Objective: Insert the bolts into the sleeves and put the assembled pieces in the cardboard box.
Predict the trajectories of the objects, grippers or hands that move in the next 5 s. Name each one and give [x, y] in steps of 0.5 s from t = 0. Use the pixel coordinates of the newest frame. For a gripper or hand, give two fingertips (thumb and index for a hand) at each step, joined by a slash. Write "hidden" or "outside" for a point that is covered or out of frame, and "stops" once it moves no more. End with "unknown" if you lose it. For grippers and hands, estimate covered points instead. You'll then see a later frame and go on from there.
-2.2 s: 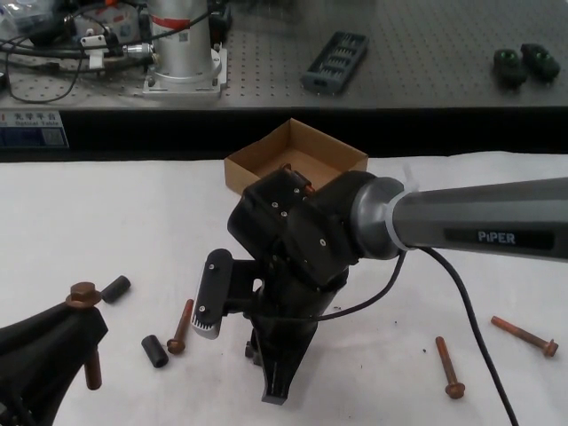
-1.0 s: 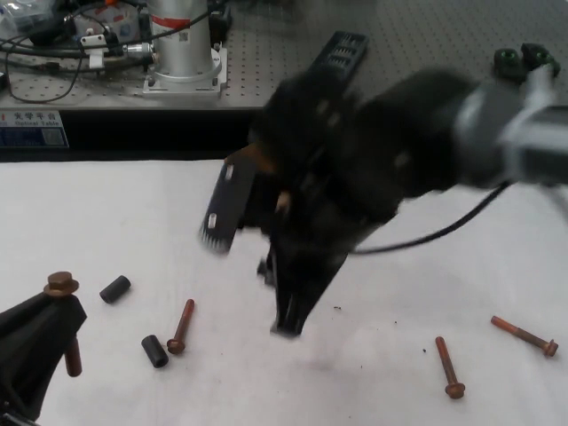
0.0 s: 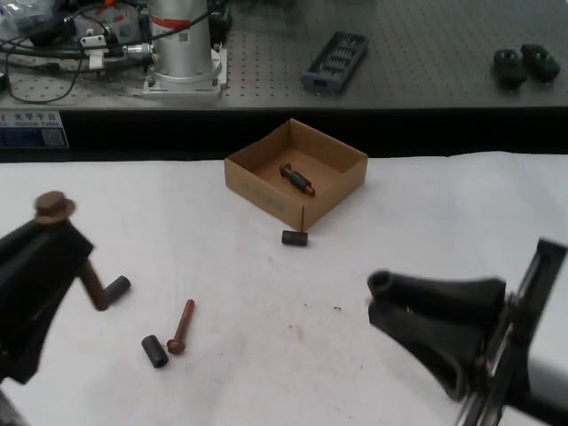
copper flange bolt: [73, 245] [201, 242] [259, 276] [285, 292] [289, 296] [290, 297] [288, 293] [273, 265] [280, 263] [291, 284] [298, 301]
black cylindrical sleeve: [381, 288] [348, 323] [327, 326] [318, 330] [317, 327] [316, 326] [314, 335] [307, 362] [303, 372] [304, 363] [307, 357]
left gripper: [59, 226]/[83, 238] [189, 225]/[210, 238] [251, 258]/[268, 273] [278, 273]/[294, 290] [282, 277]/[297, 294] [283, 279]/[299, 295] [280, 275]/[297, 291] [263, 246]/[281, 262] [268, 242]/[287, 257] [279, 260]/[298, 276] [287, 275]/[306, 292]
right gripper: [383, 286]/[375, 313] [350, 321]/[342, 344] [330, 323]/[320, 348] [321, 327]/[310, 353] [320, 324]/[309, 351] [319, 323]/[308, 350] [317, 332]/[307, 359] [311, 359]/[302, 388] [307, 367]/[299, 399] [308, 357]/[299, 390] [311, 351]/[301, 383]

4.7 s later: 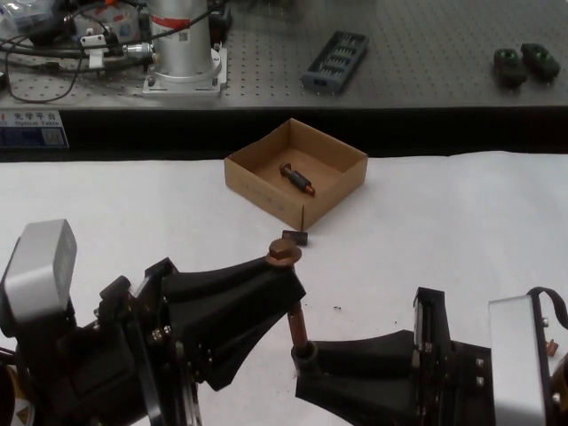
copper flange bolt: [292, 292] [303, 307] [304, 306] [305, 308] [310, 317] [312, 321] [314, 331] [331, 294] [369, 166] [390, 14] [343, 106]
black cylindrical sleeve: [305, 359] [309, 355] [310, 354] [310, 353] [311, 350] hidden hidden [330, 289] [368, 158] [388, 9] [342, 100]
left gripper: [280, 267]/[299, 283] [292, 280]/[311, 297] [294, 280]/[313, 296] [295, 283]/[315, 300] [303, 296]/[322, 315] [305, 301]/[324, 319] [307, 295]/[331, 338] [286, 281]/[315, 370] [226, 266]/[247, 378] [209, 271]/[224, 370] [208, 294]/[215, 380]
right gripper: [309, 353]/[300, 386] [312, 349]/[302, 382] [313, 348]/[303, 381] [314, 347]/[303, 380] [315, 341]/[303, 373] [316, 338]/[304, 370] [317, 337]/[306, 369] [331, 284]/[324, 315] [359, 155]/[366, 184] [375, 12]/[390, 20] [319, 88]/[340, 107]

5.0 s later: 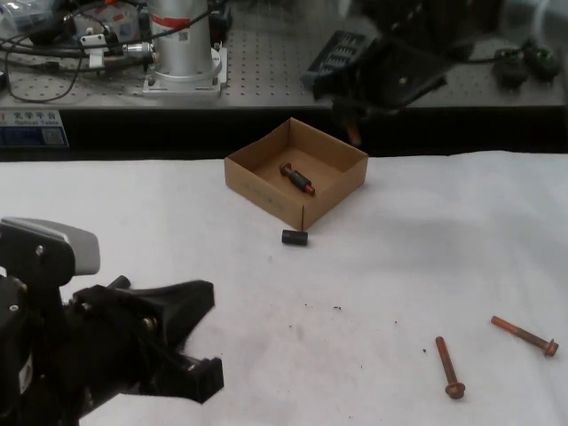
copper flange bolt: [343, 106] [315, 147] [313, 158] [319, 185] hidden hidden hidden hidden hidden hidden hidden
black cylindrical sleeve: [342, 100] [312, 142] [311, 151] [319, 186] hidden hidden hidden hidden hidden hidden hidden
left gripper: [208, 294]/[215, 380] [202, 295]/[217, 381] [202, 294]/[217, 381] [199, 292]/[216, 379] [190, 289]/[213, 375] [181, 291]/[210, 373] [171, 293]/[207, 371] [178, 243]/[220, 316] [258, 222]/[281, 293] [312, 235]/[305, 300] [406, 269]/[373, 324]
right gripper: [319, 88]/[340, 107] [295, 125]/[311, 144] [293, 134]/[308, 154] [283, 123]/[294, 144] [302, 145]/[311, 176] [368, 233]/[380, 282] [433, 321]/[448, 388] [482, 328]/[467, 394] [516, 316]/[499, 393] [541, 304]/[532, 391] outside

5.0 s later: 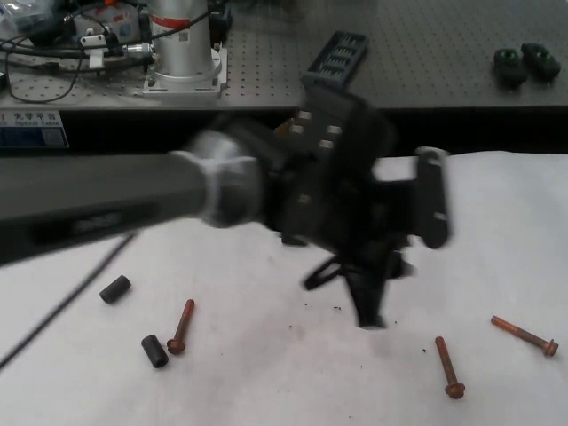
copper flange bolt: [526, 336] [526, 336] [526, 336] [526, 336] [526, 336] hidden hidden hidden [272, 374] [263, 392] [256, 404]
left gripper: [406, 269]/[373, 324] [480, 319]/[442, 365] [541, 348]/[501, 389] [529, 355]/[490, 393] [531, 352]/[492, 395] [532, 336]/[524, 347] [505, 264]/[497, 275] [408, 306]/[407, 317] [312, 348]/[317, 358] [265, 384]/[272, 394] [254, 402]/[265, 409]

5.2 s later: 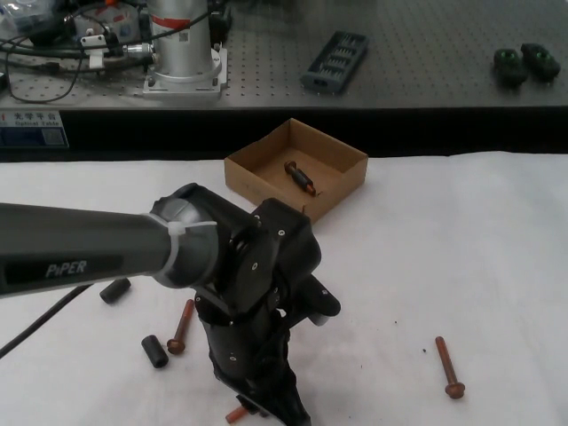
copper flange bolt: [256, 404] [271, 355] [287, 306] [217, 303] [168, 348] [142, 344] [102, 337] [84, 337] [86, 340] stops
copper flange bolt: [182, 328] [182, 328] [182, 328] hidden [182, 328] [182, 328] [182, 328] [182, 328] [167, 316] [152, 304] hidden
black cylindrical sleeve: [154, 351] [154, 351] [154, 351] hidden hidden [154, 351] [154, 351] [154, 351] [154, 352] [154, 352] [168, 334]
black cylindrical sleeve: [115, 289] [115, 289] [115, 289] hidden [115, 289] [115, 289] [115, 289] [115, 289] [126, 288] [137, 286] [138, 286]
left gripper: [250, 406]/[264, 411] [266, 353]/[279, 361] [283, 300]/[293, 311] [214, 294]/[228, 307] [166, 339]/[182, 350] [137, 337]/[156, 345] [97, 331]/[118, 338] [79, 332]/[102, 339] [80, 335]/[103, 342] stops
right gripper: outside outside outside [514, 236]/[527, 253] [340, 200]/[356, 217] [267, 211]/[287, 222] [222, 265]/[244, 277] [193, 318]/[219, 322] [188, 338]/[218, 337] [191, 337]/[224, 337] [166, 318]/[199, 322]
human hand: outside outside outside outside outside outside outside [51, 319]/[71, 307] [96, 307]/[113, 296] [130, 274]/[148, 271] [138, 264]/[161, 268]

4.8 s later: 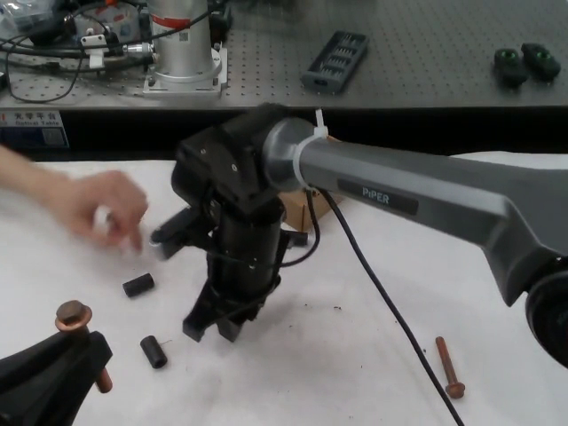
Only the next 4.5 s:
copper flange bolt: [87, 343] [87, 343] [89, 344] [89, 344] [89, 344] [89, 344] [89, 344] [92, 337] [106, 300] [120, 263]
copper flange bolt: hidden [213, 233] [213, 233] [219, 268] [223, 327] [216, 337] [218, 338] [227, 342] stops
black cylindrical sleeve: [154, 352] [189, 307] [189, 327] [190, 326] [193, 327] [197, 327] [197, 327] hidden hidden hidden
black cylindrical sleeve: [138, 286] hidden hidden [263, 280] stops
left gripper: [82, 337]/[105, 345] [82, 337]/[105, 345] [83, 338]/[106, 346] [83, 338]/[106, 346] [83, 338]/[106, 346] [83, 338]/[106, 346] [83, 338]/[106, 346] [86, 331]/[109, 339] [99, 293]/[123, 301] [113, 255]/[137, 264]
right gripper: [193, 332]/[228, 334] [127, 298]/[156, 304] [118, 309]/[147, 306] [148, 320]/[172, 309] [186, 331]/[199, 318] [195, 334]/[205, 319] [198, 318]/[209, 304] [210, 254]/[223, 242] outside outside
human hand: [114, 243]/[138, 249] [176, 295]/[197, 296] [150, 266]/[170, 258] [205, 239]/[225, 229] [164, 265]/[188, 258] [59, 307]/[83, 304] outside outside outside outside

